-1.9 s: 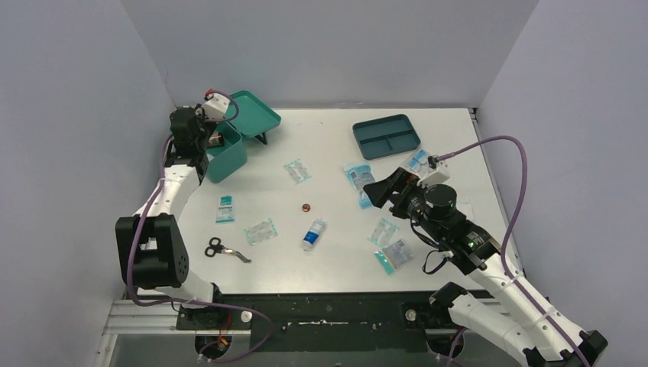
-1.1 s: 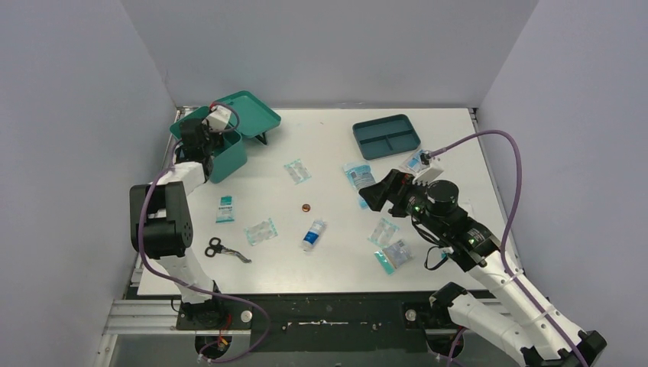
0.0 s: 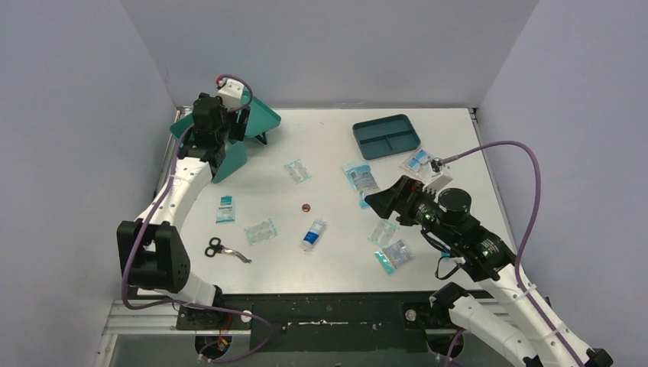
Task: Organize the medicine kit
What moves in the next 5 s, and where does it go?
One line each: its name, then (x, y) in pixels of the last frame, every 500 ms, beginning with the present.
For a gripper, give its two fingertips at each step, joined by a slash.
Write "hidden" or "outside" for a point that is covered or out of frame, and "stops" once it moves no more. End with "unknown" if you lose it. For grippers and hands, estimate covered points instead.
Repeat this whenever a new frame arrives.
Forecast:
long blue-and-white packet: (361, 185) (361, 185) (361, 185) (361, 185) (361, 185) (361, 185) (361, 185) (354, 190) (349, 194) (339, 192) (313, 189)
robot's left gripper: (214, 113)/(237, 120) (247, 137)/(273, 144) (264, 192)/(286, 193) (255, 194)/(279, 196) (249, 198)/(275, 201) (245, 198)/(272, 201) (244, 198)/(271, 201) (243, 198)/(268, 200) (247, 199)/(269, 200) (261, 198)/(278, 197) (279, 183)/(294, 179)
robot's right gripper: (367, 197)/(387, 201) (370, 200)/(394, 209) (372, 203)/(397, 214) (374, 189)/(393, 195) (363, 181)/(388, 179) (356, 192)/(381, 185) (355, 194)/(378, 186) (353, 201)/(371, 194) (351, 206)/(365, 202) (343, 206)/(356, 203) (318, 204)/(329, 201)

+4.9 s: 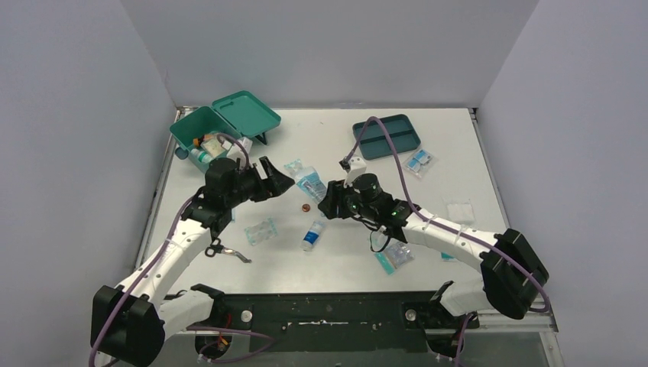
long blue-and-white packet: (314, 189) (304, 192) (300, 190) (296, 189) (291, 184) (244, 151) (203, 138) (205, 134) (208, 130) stops
robot's left gripper: (277, 184)/(293, 180) (290, 181)/(302, 177) (295, 185)/(305, 181) (299, 184)/(302, 183) (292, 178)/(295, 178) (241, 147)/(243, 146) (197, 134)/(199, 132) (196, 124)/(197, 122) (201, 125)/(203, 123) (209, 129)/(211, 127) (209, 125)/(210, 123)
robot's right gripper: (321, 205)/(332, 201) (304, 205)/(315, 202) (301, 203)/(312, 202) (300, 202)/(314, 201) (305, 202)/(327, 200) (324, 201)/(345, 200) (336, 205)/(359, 204) (334, 202)/(358, 201) (334, 202)/(359, 201) (336, 199)/(361, 198) (337, 198)/(362, 197)

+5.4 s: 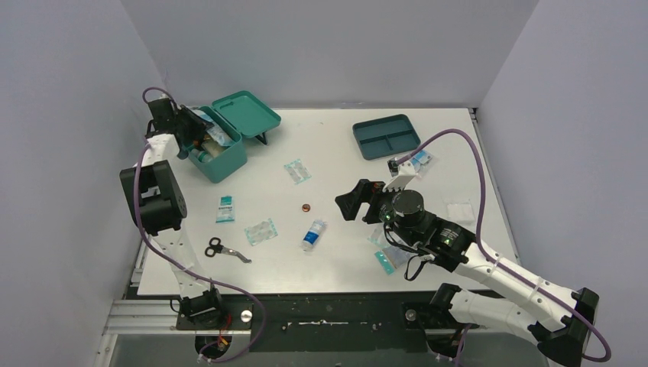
robot's left gripper: (210, 126)/(212, 124) (209, 125)/(213, 119) (205, 122)/(209, 119) (211, 117)/(213, 115) (208, 131)/(209, 130) (206, 134)/(207, 133) (195, 107)/(205, 102) (222, 143)/(243, 136) (255, 189)/(279, 189) (258, 203)/(282, 205) (258, 200)/(282, 203)
robot's right gripper: (337, 198)/(363, 197) (337, 198)/(363, 197) (337, 198)/(363, 196) (337, 198)/(363, 196) (338, 197)/(364, 196) (338, 198)/(364, 197) (339, 201)/(365, 204) (352, 199)/(381, 209) (377, 183)/(405, 193) (411, 164)/(433, 177) (414, 160)/(429, 170)

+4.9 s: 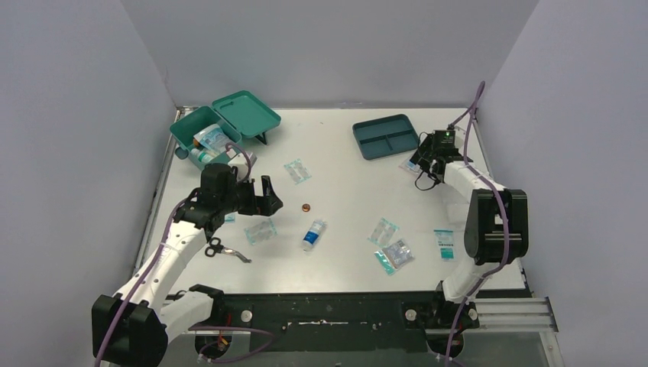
clear bag of blue wipes: (417, 162) (417, 162) (417, 162) (417, 165) (412, 176) (390, 188) (368, 194) (351, 193) (335, 188) (321, 184) (318, 184)
robot's left gripper: (258, 200)/(282, 203) (258, 200)/(282, 203) (258, 200)/(282, 203) (258, 200)/(282, 203) (253, 199)/(278, 202) (253, 201)/(277, 202) (267, 194)/(285, 190) (280, 190)/(294, 185) (294, 183)/(305, 174) (310, 183)/(317, 172) (315, 181)/(317, 176)
robot's right gripper: (415, 161)/(429, 170) (418, 161)/(433, 171) (418, 165)/(428, 172) (422, 169)/(422, 170) (418, 185)/(418, 185) (393, 191)/(393, 191) (369, 195)/(369, 195) (353, 193)/(353, 193) (339, 186)/(339, 186) (326, 186)/(326, 186) (324, 186)/(324, 186)

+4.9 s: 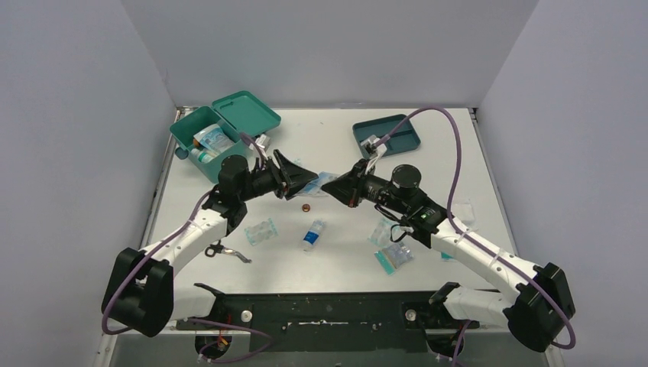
clear bag of blue wipes: (318, 185) (321, 182) (315, 174) (268, 149) (226, 138) (210, 138) stops
robot's left gripper: (315, 182)/(317, 176) (313, 176)/(313, 176) (309, 168)/(309, 168) (274, 141)/(274, 141) (209, 130)/(209, 130) (198, 126)/(198, 126) (207, 128)/(207, 128) (215, 134)/(215, 134) (209, 143)/(214, 139) (200, 137)/(203, 136) (212, 146)/(213, 145)
robot's right gripper: (323, 186)/(323, 186) (329, 189)/(329, 189) (334, 191)/(349, 184) (343, 197)/(363, 194) (346, 206)/(367, 204) stops

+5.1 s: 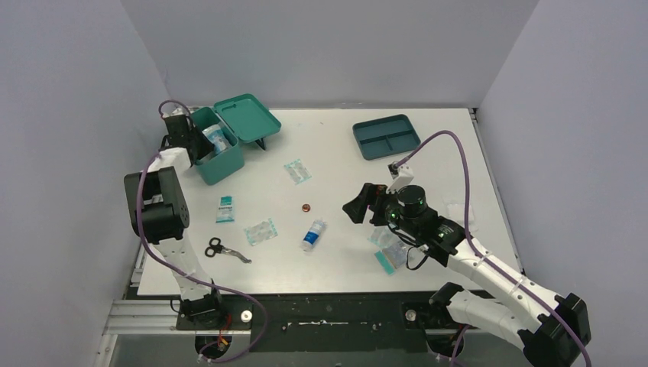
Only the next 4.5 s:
clear zip bag with teal strip: (394, 256) (394, 256) (394, 256) (394, 256) (394, 256) (393, 255) (394, 253) (395, 249) (383, 233) (357, 215)
robot's left gripper: (213, 146)/(214, 146) (206, 134)/(213, 129) (216, 129)/(232, 122) (252, 159)/(277, 156) (266, 187)/(290, 191) (259, 189)/(284, 193) (258, 189)/(283, 192) (256, 187)/(282, 191) (255, 186)/(280, 189) (287, 190)/(300, 190)
robot's right gripper: (344, 207)/(367, 206) (353, 206)/(378, 211) (379, 212)/(405, 226) (386, 231)/(409, 249) (394, 246)/(407, 257) (396, 251)/(403, 258) (399, 253)/(402, 256) (403, 253)/(403, 253) (400, 230)/(400, 230) (360, 207)/(360, 207)

